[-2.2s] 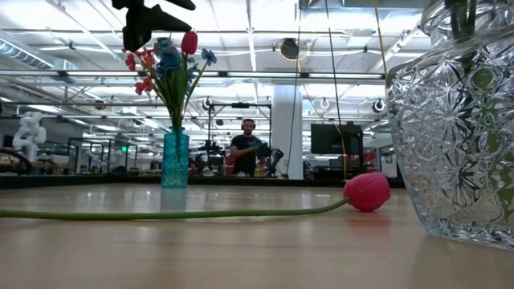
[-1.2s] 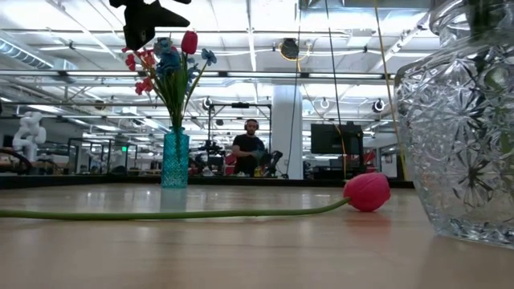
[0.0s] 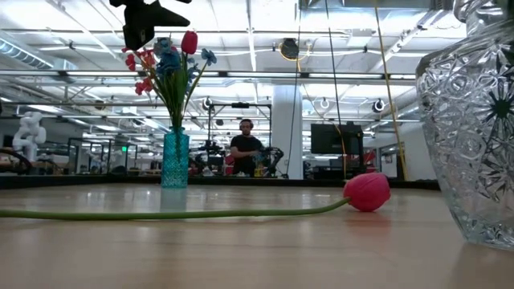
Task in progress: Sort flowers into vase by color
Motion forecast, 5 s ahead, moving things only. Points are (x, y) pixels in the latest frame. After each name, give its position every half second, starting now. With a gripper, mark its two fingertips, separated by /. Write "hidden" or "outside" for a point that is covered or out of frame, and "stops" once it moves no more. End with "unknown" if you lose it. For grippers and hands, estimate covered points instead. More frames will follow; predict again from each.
robot's left gripper: (189, 23)/(190, 1) (189, 24)/(190, 2) (189, 24)/(190, 2) (196, 31)/(194, 3) outside outside outside outside (225, 27)/(231, 10) (172, 72)/(174, 58) (151, 67)/(150, 56)
robot's right gripper: outside outside outside outside (507, 60)/(507, 60) (507, 60)/(507, 60) (489, 69)/(489, 69) (431, 90)/(431, 90) (401, 109)/(406, 112) (351, 150)/(370, 156) (340, 176)/(356, 178)

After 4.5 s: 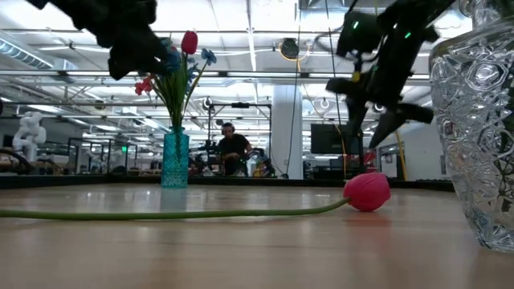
robot's left gripper: (169, 72)/(171, 58) (151, 67)/(150, 56) (150, 74)/(149, 64) (150, 75)/(148, 66) (150, 79)/(151, 71) (155, 69)/(156, 60) (159, 58)/(158, 46) (167, 66)/(167, 54) (174, 72)/(175, 60) (173, 68)/(172, 56) (170, 64)/(168, 50)
robot's right gripper: (349, 154)/(369, 160) (340, 177)/(356, 180) (356, 204)/(369, 202) (355, 178)/(355, 178) (401, 96)/(402, 96) (402, 40)/(402, 40) outside outside outside outside outside

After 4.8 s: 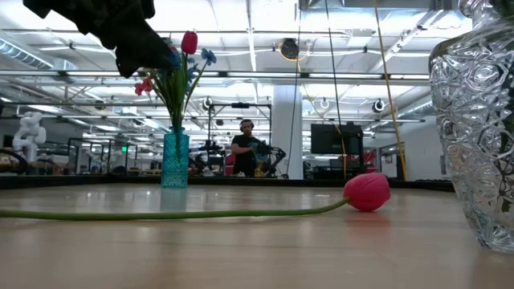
pink tulip with long green stem: (225, 209) (225, 209) (225, 209) (225, 209) (225, 209) (225, 209) (225, 209) (225, 209) (225, 209) (225, 209) (202, 189)
robot's left gripper: (171, 66)/(170, 53) (170, 64)/(169, 51) (171, 64)/(169, 51) (171, 64)/(169, 51) (174, 73)/(172, 60) (206, 79)/(204, 64) (256, 111)/(266, 99) (272, 179)/(289, 171) (262, 204)/(277, 198) (248, 233)/(258, 237) (204, 212)/(204, 212)

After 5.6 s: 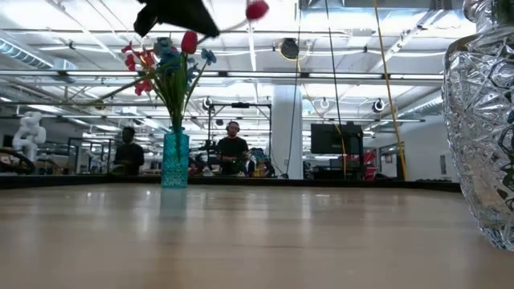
pink tulip with long green stem: (181, 53) (200, 24) (184, 21) (181, 17) (175, 14) (169, 16) (168, 24) (167, 35) (167, 45) (163, 42) (163, 39)
robot's left gripper: (216, 39)/(216, 39) outside outside outside outside outside (171, 8)/(171, 8) (164, 12)/(164, 12) (167, 27)/(167, 27) (165, 27)/(165, 27) (151, 2)/(151, 2)
robot's right gripper: outside (493, 118)/(494, 121) (452, 126)/(452, 126) (431, 139)/(431, 140) (412, 149)/(412, 149) (387, 161)/(387, 161) stops

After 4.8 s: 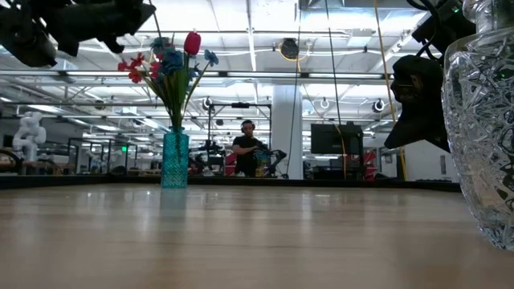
pink tulip with long green stem: (159, 34) (169, 45) (169, 43) (167, 44) (166, 46) (169, 52) (169, 51) (170, 49) (173, 56) (177, 63) (177, 71)
robot's left gripper: (154, 8)/(154, 8) (170, 28)/(170, 28) (165, 16)/(165, 16) (171, 28)/(171, 28) (160, 22)/(160, 22) (168, 32)/(168, 32) (171, 31)/(171, 31) (166, 23)/(166, 23) (179, 44)/(179, 44) (182, 50)/(182, 50) (180, 57)/(180, 57)

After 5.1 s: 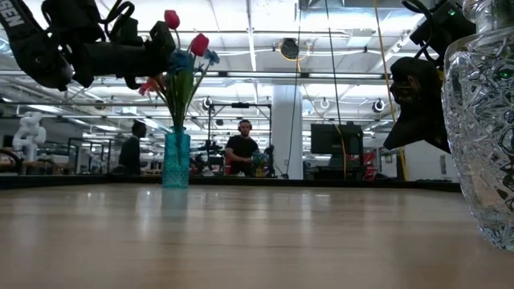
pink tulip with long green stem: (177, 72) (182, 84) (181, 98) (182, 101) stops
robot's left gripper: (180, 57)/(180, 57) (184, 70)/(184, 70) (185, 86)/(185, 86) (184, 95)/(184, 95) (185, 94)/(190, 90) (179, 81)/(185, 76) (169, 83)/(173, 78) (168, 88)/(169, 81) (165, 70)/(159, 62) (135, 49)/(121, 39) (121, 61)/(106, 51)

